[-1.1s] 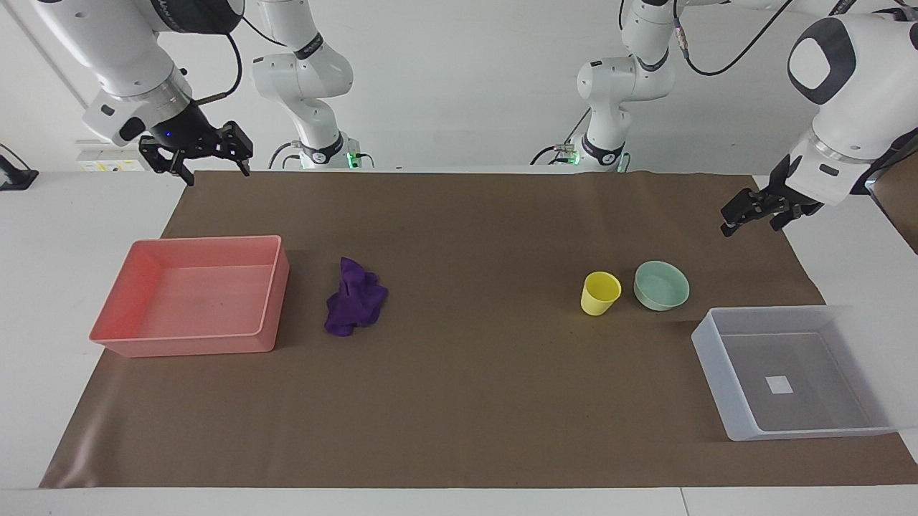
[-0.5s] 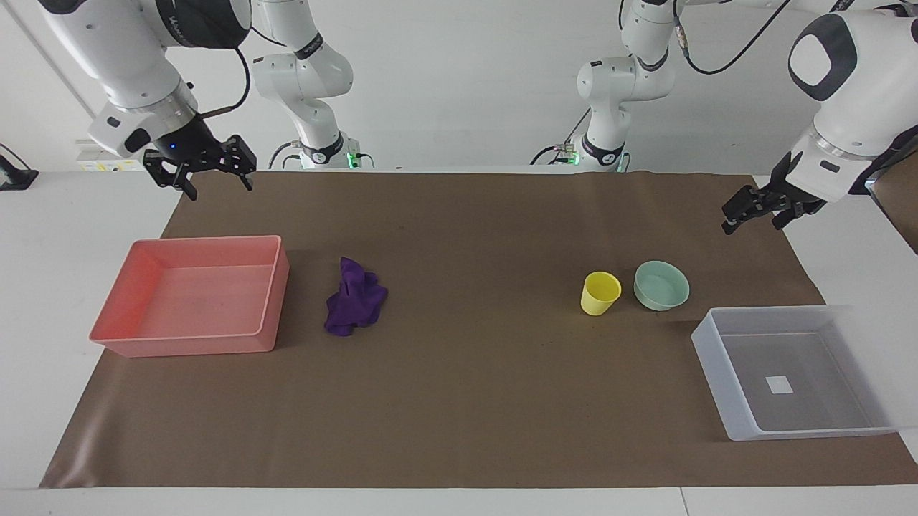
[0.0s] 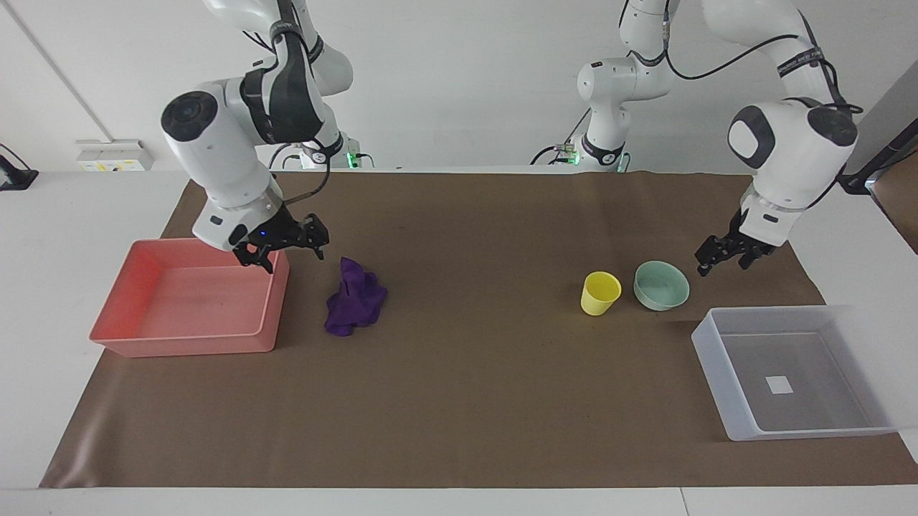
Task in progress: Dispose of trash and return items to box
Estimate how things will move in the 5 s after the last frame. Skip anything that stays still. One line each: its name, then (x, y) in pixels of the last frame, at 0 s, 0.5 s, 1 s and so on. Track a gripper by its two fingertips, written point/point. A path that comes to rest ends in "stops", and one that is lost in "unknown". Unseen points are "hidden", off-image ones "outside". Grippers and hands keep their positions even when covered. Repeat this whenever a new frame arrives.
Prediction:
purple cloth: (356, 298) (356, 298) (355, 300) (352, 296) (297, 265) (223, 252) (197, 261) (209, 272) (217, 290) stops
green bowl: (661, 285) (661, 285) (662, 286) (704, 280) (778, 345) (787, 388) stops
yellow cup: (600, 292) (600, 292) (600, 292) (600, 292) (600, 292) (600, 292) (600, 292) (600, 292) (600, 292) (603, 291) (675, 318)
robot's left gripper: (701, 276)/(738, 270) (674, 297)/(696, 291) (680, 292)/(681, 292) (728, 268)/(729, 268) (807, 339)/(807, 338) (798, 382)/(803, 377) (770, 314)/(804, 299) (626, 283)/(663, 276) (607, 283)/(629, 280) (619, 286)/(620, 285) (680, 283)/(681, 282)
robot's right gripper: (275, 272)/(321, 260) (321, 310)/(361, 298) (340, 316)/(365, 309) (346, 310)/(352, 308) (297, 272)/(303, 271) (198, 255)/(204, 254) (189, 274)/(195, 273) (196, 282)/(204, 281) (183, 281)/(222, 275) (234, 275)/(278, 268) (245, 249)/(291, 244)

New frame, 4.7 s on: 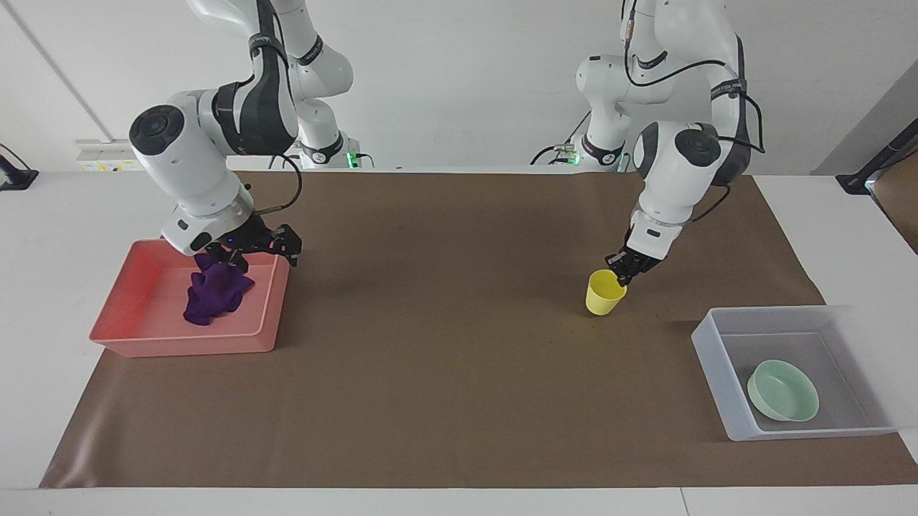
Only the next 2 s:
yellow cup: (605, 292) (714, 332) (801, 369) (800, 387) (799, 386)
robot's left gripper: (622, 285)/(623, 285) (757, 299)/(758, 299) (818, 353)/(818, 352) (800, 376)/(808, 368) (753, 308)/(784, 288)
robot's right gripper: (246, 269)/(291, 264) (237, 232)/(284, 227) (205, 191)/(257, 185) (207, 174)/(257, 168) (207, 174)/(257, 168)

